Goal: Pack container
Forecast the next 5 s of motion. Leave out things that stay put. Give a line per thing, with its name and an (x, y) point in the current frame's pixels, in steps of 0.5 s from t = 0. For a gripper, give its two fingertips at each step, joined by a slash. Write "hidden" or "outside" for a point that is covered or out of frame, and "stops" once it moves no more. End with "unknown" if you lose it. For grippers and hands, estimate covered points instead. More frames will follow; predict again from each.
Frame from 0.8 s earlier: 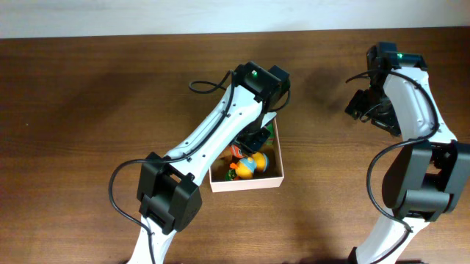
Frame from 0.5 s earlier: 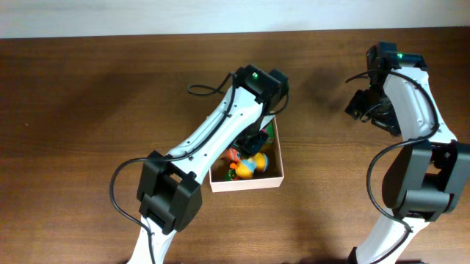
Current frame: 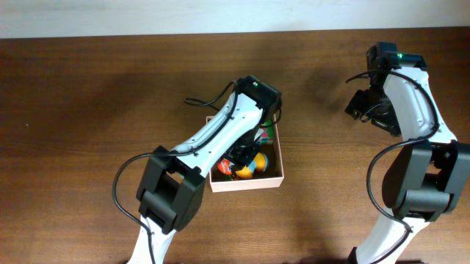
robot's left gripper: (221, 163)/(232, 170) (208, 154)/(231, 169) (223, 110)/(250, 125) (180, 79)/(219, 85) (135, 79)/(174, 73) (135, 78)/(175, 73) (123, 58)/(164, 50) (87, 44)/(132, 29) (100, 124)/(144, 122) (120, 165)/(160, 166) (127, 174)/(164, 175)

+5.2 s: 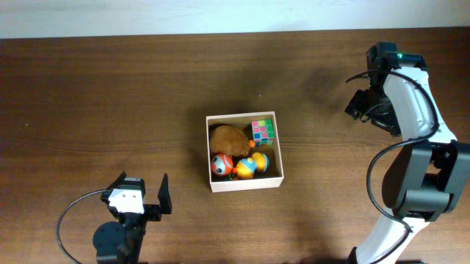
robot's right gripper: (358, 118)/(391, 134) (358, 118)/(391, 134) (358, 118)/(391, 134) (383, 94)/(420, 118) (404, 94)/(444, 116) (346, 143)/(384, 142) (335, 154)/(371, 151) (322, 162)/(356, 157) stops

